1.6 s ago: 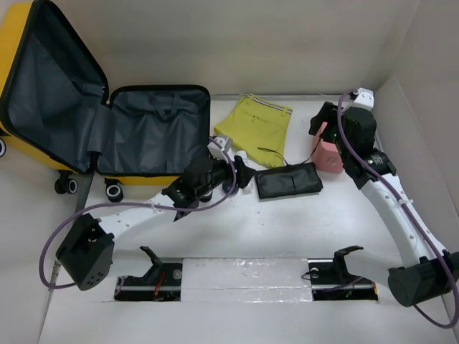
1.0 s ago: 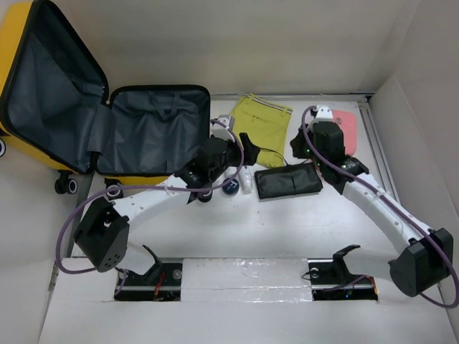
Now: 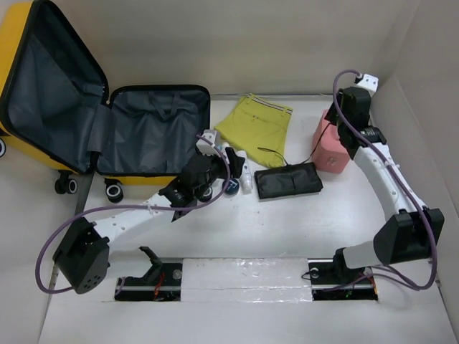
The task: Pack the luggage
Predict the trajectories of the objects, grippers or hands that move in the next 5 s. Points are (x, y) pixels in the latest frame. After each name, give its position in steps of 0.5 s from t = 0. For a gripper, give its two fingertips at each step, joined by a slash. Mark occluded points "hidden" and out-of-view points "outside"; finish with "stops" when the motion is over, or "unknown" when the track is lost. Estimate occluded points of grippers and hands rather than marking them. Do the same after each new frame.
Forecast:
pink vanity case: (334, 141) (334, 141) (334, 141) (333, 141) (322, 137) (270, 123) (217, 110) (171, 106) (163, 127) stops
robot's left gripper: (224, 155)/(243, 158) (225, 156)/(243, 159) (225, 155)/(243, 159) (225, 155)/(243, 159) (224, 155)/(243, 158) (215, 156)/(233, 157) (177, 145)/(190, 143) (150, 138)/(161, 131) (157, 141)/(175, 127) (155, 92)/(171, 79) (150, 121)/(164, 109)
robot's right gripper: (334, 109)/(344, 113) (338, 124)/(345, 127) (335, 121)/(343, 124) (331, 126)/(338, 129) (334, 125)/(334, 125) (338, 87)/(339, 87) (220, 83)/(220, 83) (163, 99)/(163, 99) (166, 88)/(178, 89) (252, 124)/(264, 125) (244, 168)/(257, 163)

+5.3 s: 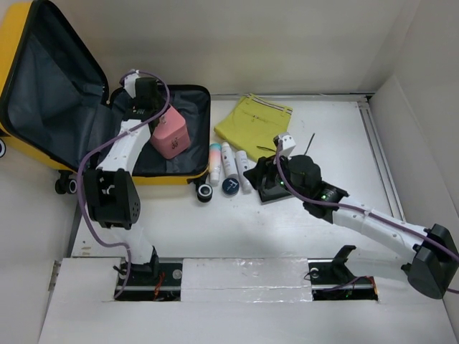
pink vanity case: (164, 129) (155, 127) (131, 119) (133, 125) stops
black pouch with ties: (288, 181) (288, 181) (288, 181) (288, 181) (288, 181) (287, 181) (284, 179) (285, 178) (234, 123) (207, 131) (183, 142)
robot's left gripper: (156, 110)/(163, 105) (149, 107)/(151, 106) (129, 100)/(131, 99) (114, 109)/(132, 104) (133, 69)/(160, 61) (231, 130)/(256, 132) (219, 148)/(242, 150) (217, 158)/(239, 160) (189, 136)/(208, 134) (174, 144)/(193, 137) (188, 140)/(210, 133)
robot's right gripper: (244, 172)/(257, 167) (246, 171)/(259, 166) (248, 174)/(261, 169) (248, 175)/(264, 169) (264, 172)/(283, 171) (294, 185)/(308, 193) (286, 188)/(290, 192) (292, 184)/(292, 184) (243, 126)/(243, 126) (185, 123)/(185, 123) (200, 120)/(216, 118)

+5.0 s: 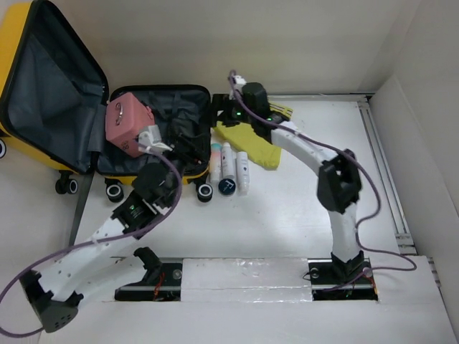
white bottle: (242, 173) (244, 167) (245, 162) (246, 157) (216, 151) (198, 147) (198, 147) (198, 147) hidden hidden (198, 147)
white bottle: (227, 162) (227, 162) (227, 162) (227, 162) (227, 162) (227, 162) (231, 163) (212, 138) hidden hidden (157, 156)
robot's left gripper: (188, 140)/(210, 133) (205, 147)/(228, 141) (201, 151)/(224, 146) (192, 153)/(215, 149) (185, 152)/(206, 147) (191, 153)/(213, 148) (191, 154)/(212, 148) (188, 149)/(210, 144) (173, 136)/(194, 129) (184, 138)/(206, 132) (190, 142)/(211, 137)
robot's right gripper: (200, 120)/(216, 118) (244, 166)/(255, 165) (238, 174)/(249, 171) (240, 160)/(248, 158) (184, 129)/(198, 129) (226, 152)/(239, 151) (227, 165)/(233, 164) (224, 150)/(233, 149) (162, 148)/(176, 149) (218, 166)/(236, 161) (223, 197)/(242, 187)

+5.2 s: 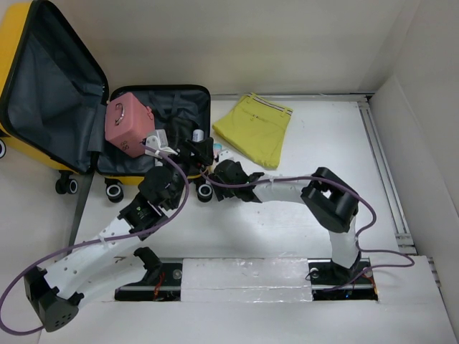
pink and teal bottle: (215, 164) (215, 164) (215, 164) (216, 163) (217, 161) (224, 165) (232, 172) (236, 174) (240, 177) (228, 171) (197, 156)
round jar with dark blue lid: hidden (232, 174) hidden hidden (123, 167) stops
robot's left gripper: (189, 143)/(211, 137) (188, 142)/(209, 136) (175, 134)/(194, 128) (186, 135)/(207, 129) (188, 138)/(210, 132) (191, 141)/(212, 135) (184, 142)/(204, 134) (187, 140)/(207, 133) (187, 144)/(207, 137) stops
robot's right gripper: (220, 190)/(236, 183) (223, 173)/(238, 167) (162, 155)/(178, 149) (219, 158)/(234, 156) (213, 163)/(221, 162) (229, 163)/(237, 162) (185, 132)/(186, 132) (236, 163)/(255, 162) (232, 168)/(242, 168) (237, 162)/(247, 162) (186, 122)/(199, 123)

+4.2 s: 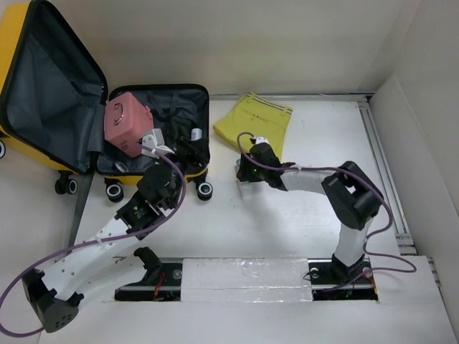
pink and teal bottle: (243, 179) (213, 164) (182, 149) (159, 138) (159, 138) (159, 138) (159, 138) (159, 138) (159, 138) hidden hidden
folded yellow shorts: (256, 129) (256, 129) (256, 129) (256, 129) (256, 128) (257, 128) (261, 126) (228, 127) (183, 115) (164, 117) (160, 123)
robot's left gripper: (186, 143)/(206, 137) (187, 142)/(206, 135) (203, 146)/(228, 138) (242, 150)/(259, 139) (237, 162)/(250, 148) (244, 149)/(246, 146) (248, 145)/(250, 143) (224, 106)/(226, 106) (156, 97)/(158, 96) (135, 110)/(137, 109) (101, 104)/(122, 92)
robot's right gripper: (238, 174)/(248, 174) (203, 121)/(212, 120) (232, 138)/(242, 141) (292, 146)/(292, 146) (294, 159)/(296, 159) (295, 161)/(297, 161) (295, 164)/(298, 163) (287, 168)/(290, 167) (284, 173)/(287, 172) (281, 176)/(284, 174) (257, 179)/(257, 179)

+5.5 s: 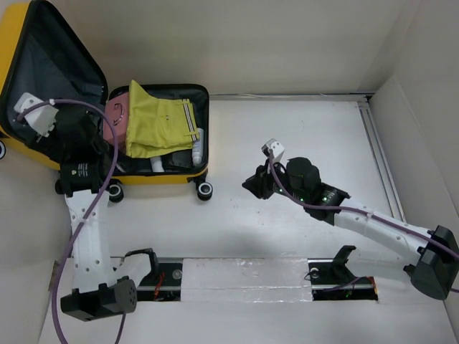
yellow Pikachu suitcase: (98, 110) (98, 110) (116, 113) (133, 120) (146, 125) (151, 127) (153, 127) (174, 128) (237, 129) (235, 128) (240, 126)
robot's left gripper: (51, 138)/(67, 115) (34, 166)/(45, 149) (43, 137)/(44, 135) (147, 173)/(173, 167) (219, 150)/(236, 165) (112, 67)/(120, 61) (75, 116)/(80, 112) (107, 124)/(111, 119) (182, 156)/(186, 152) (185, 174)/(190, 171) (224, 188)/(235, 186)
robot's right gripper: (242, 184)/(245, 181) (240, 187)/(244, 184) (238, 191)/(241, 188) (235, 191)/(240, 187) (241, 174)/(243, 172) (249, 161)/(249, 161) (239, 153)/(239, 153) (258, 134)/(258, 134) (295, 102)/(301, 103) (272, 88)/(282, 86) (242, 108)/(253, 101)

